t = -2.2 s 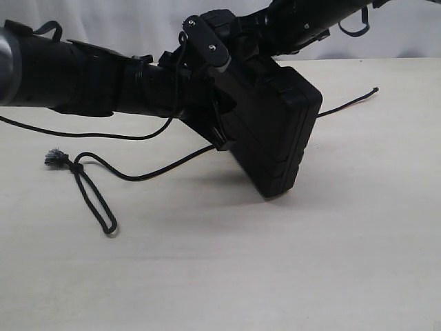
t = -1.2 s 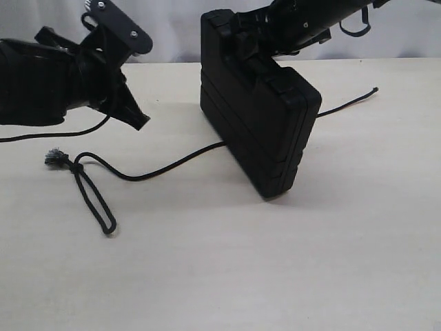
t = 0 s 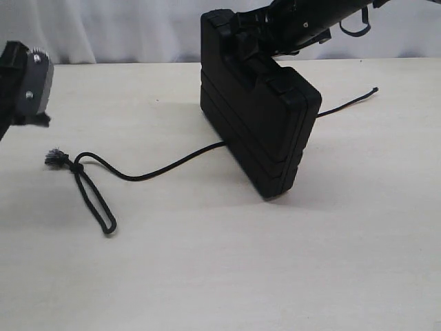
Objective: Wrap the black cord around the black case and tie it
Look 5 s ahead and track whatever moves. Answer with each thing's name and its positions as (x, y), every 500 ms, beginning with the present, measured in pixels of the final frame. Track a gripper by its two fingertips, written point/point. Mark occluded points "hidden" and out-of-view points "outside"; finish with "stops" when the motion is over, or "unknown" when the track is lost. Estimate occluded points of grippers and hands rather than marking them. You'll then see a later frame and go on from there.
black cord: (165, 169) (165, 169) (167, 168) (178, 166) (196, 164) (205, 160) (213, 155) (214, 189) (214, 198) stops
robot's left gripper: (47, 122)/(47, 122) (72, 155)/(57, 181) (86, 160)/(61, 187) (85, 167)/(83, 171) (139, 186)/(138, 191) (151, 132)/(154, 135) (173, 127)/(176, 129) (156, 164)/(171, 182) (129, 220)/(111, 252) (145, 229)/(131, 251) (143, 233)/(135, 247)

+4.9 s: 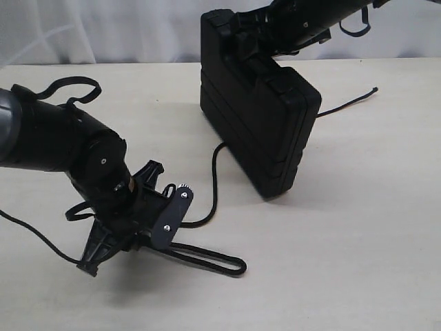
black cord: (214, 200) (213, 180) (199, 123) (205, 102) (217, 109) (223, 114) (229, 103) (248, 96) (257, 95) (262, 100) (264, 101)
robot's left gripper: (147, 227)/(135, 247) (145, 226)/(143, 231) (134, 112)/(137, 115) (124, 92)/(125, 97) (140, 106)/(141, 111) (149, 119)/(150, 124) (163, 95)/(164, 100) (196, 79)/(198, 84) (216, 84)/(219, 89) (238, 67)/(240, 72) (230, 62)/(241, 78)

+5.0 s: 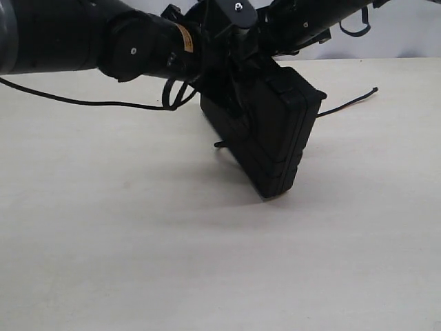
robot's left gripper: (230, 62)/(241, 78) (218, 102)/(232, 114) (227, 103)/(250, 108) (226, 93)/(248, 95) (237, 83)/(237, 83) (237, 50)/(237, 50) (241, 57)/(241, 57) (240, 61)/(240, 61) (251, 76)/(251, 76) (221, 95)/(252, 111) (252, 122)/(282, 140)

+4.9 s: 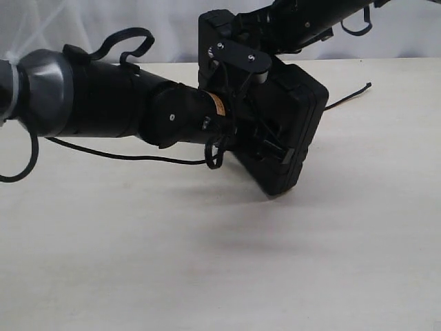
robot's left gripper: (251, 122)/(282, 140) (262, 134)/(265, 136) (236, 120)/(236, 120) (266, 138)/(266, 138) (274, 156)/(274, 156) (256, 138)/(256, 138) (255, 132)/(255, 132) (253, 141)/(253, 141) (229, 89)/(240, 99) (237, 67)/(237, 67) (242, 69)/(242, 69)

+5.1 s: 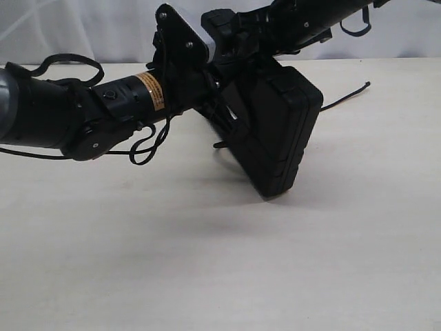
black case: (259, 106) (259, 106) (259, 106) (259, 106) (259, 106) (259, 106) (258, 107) (256, 108) (203, 127) (215, 155) (214, 158)
black cord: (262, 102) (262, 102) (262, 102) (262, 102) (262, 102) (262, 102) (262, 102) (261, 101) (227, 117) (222, 143) (221, 147)
robot's left gripper: (244, 66)/(244, 66) (244, 77)/(244, 77) (238, 66)/(238, 66) (196, 29)/(196, 29) outside outside outside outside outside outside outside
robot's right gripper: (240, 53)/(254, 54) (240, 53)/(254, 54) (240, 53)/(254, 54) (240, 53)/(254, 54) (240, 53)/(254, 54) (240, 53)/(254, 54) (239, 53)/(254, 54) (238, 54)/(253, 55) (152, 98)/(167, 97) (145, 149)/(156, 148) (147, 129)/(179, 119)

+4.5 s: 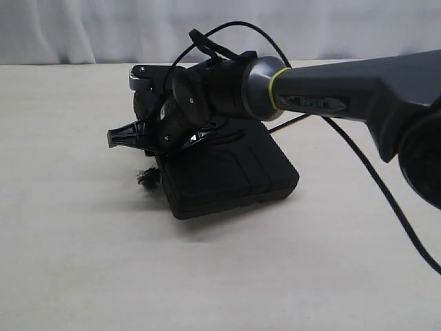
black case: (215, 155) (214, 158) (214, 161) (214, 161) (214, 161) (214, 161) (214, 161) (212, 161) (204, 160) (196, 158) (193, 157)
black cord: (222, 143) (221, 147) (221, 152) (220, 153) (221, 152) (226, 140) (229, 136) (233, 136) (228, 138) (222, 140) (221, 141)
robot's right gripper: (145, 149)/(156, 148) (147, 129)/(179, 119) (186, 153)/(211, 129) (204, 180)/(216, 148) (206, 144)/(207, 141) (202, 86)/(204, 82) (245, 101)/(256, 79) (252, 120)/(271, 93) (304, 136)/(306, 135) (267, 175)/(269, 175) (268, 148)/(270, 148)

